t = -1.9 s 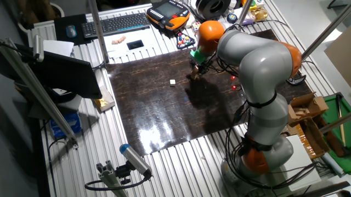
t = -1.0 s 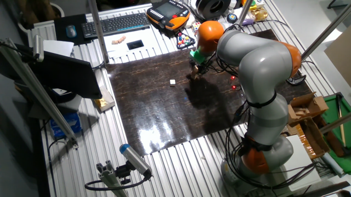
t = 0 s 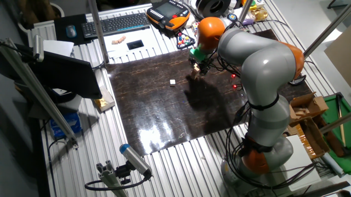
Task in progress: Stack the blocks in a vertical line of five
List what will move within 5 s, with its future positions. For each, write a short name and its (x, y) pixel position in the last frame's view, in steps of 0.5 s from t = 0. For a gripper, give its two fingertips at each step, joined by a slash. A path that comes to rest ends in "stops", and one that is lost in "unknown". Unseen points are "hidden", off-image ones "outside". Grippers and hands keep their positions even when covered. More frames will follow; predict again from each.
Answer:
gripper: (192, 65)/(199, 72) (190, 66)/(198, 73) (186, 71)/(193, 76) (183, 76)/(189, 80) (185, 79)/(186, 79) (186, 79)/(186, 79) (179, 78)/(183, 79) (172, 78)/(181, 81) (168, 79)/(178, 81) (169, 80)/(178, 81) (168, 82)/(177, 81)

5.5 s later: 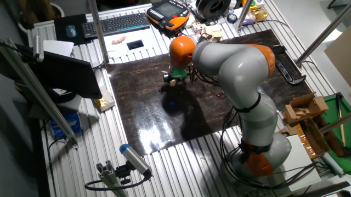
small light wooden cube: (173, 83) (173, 83) (175, 81) (179, 76) (184, 71) (190, 66) (193, 66) stops
gripper: (168, 82)/(176, 82) (168, 82)/(175, 82) (170, 82)/(175, 82) (174, 77)/(179, 77) (181, 70)/(186, 71) (187, 66)/(192, 68) (190, 66)/(195, 68) (193, 65)/(197, 68) stops

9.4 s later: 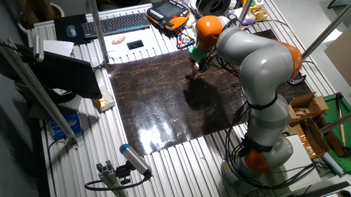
gripper: (193, 66)/(198, 70) (192, 64)/(200, 71) (194, 63)/(202, 70) (194, 62)/(202, 69) (196, 64)/(202, 68) (198, 66)/(199, 66) (199, 66)/(199, 66) (199, 66)/(199, 66) (202, 61)/(202, 61) (200, 59)/(200, 59) (198, 58)/(198, 58)

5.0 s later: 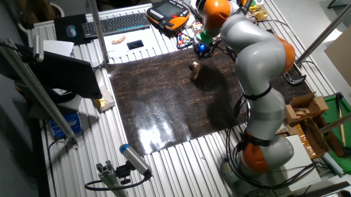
small light wooden cube: (195, 65) (195, 65) (195, 65) (195, 65) (195, 65) (195, 65) (195, 65) (195, 65) (197, 63) (199, 59) (200, 55)
gripper: (198, 58)/(198, 58) (196, 58)/(196, 58) (194, 59)/(195, 60) (191, 58)/(196, 62) (190, 59)/(196, 64) (190, 60)/(196, 65) (191, 61)/(197, 66) (192, 63)/(196, 66) (193, 62)/(197, 65) (196, 58)/(200, 61) (197, 55)/(201, 58)

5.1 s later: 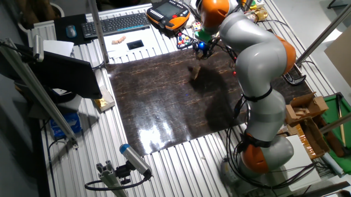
small light wooden cube: (200, 54) (199, 56) (199, 60) (199, 62) (199, 63) stops
gripper: (197, 55)/(201, 57) (196, 56)/(201, 59) (197, 59)/(201, 62) (196, 61)/(200, 64) stops

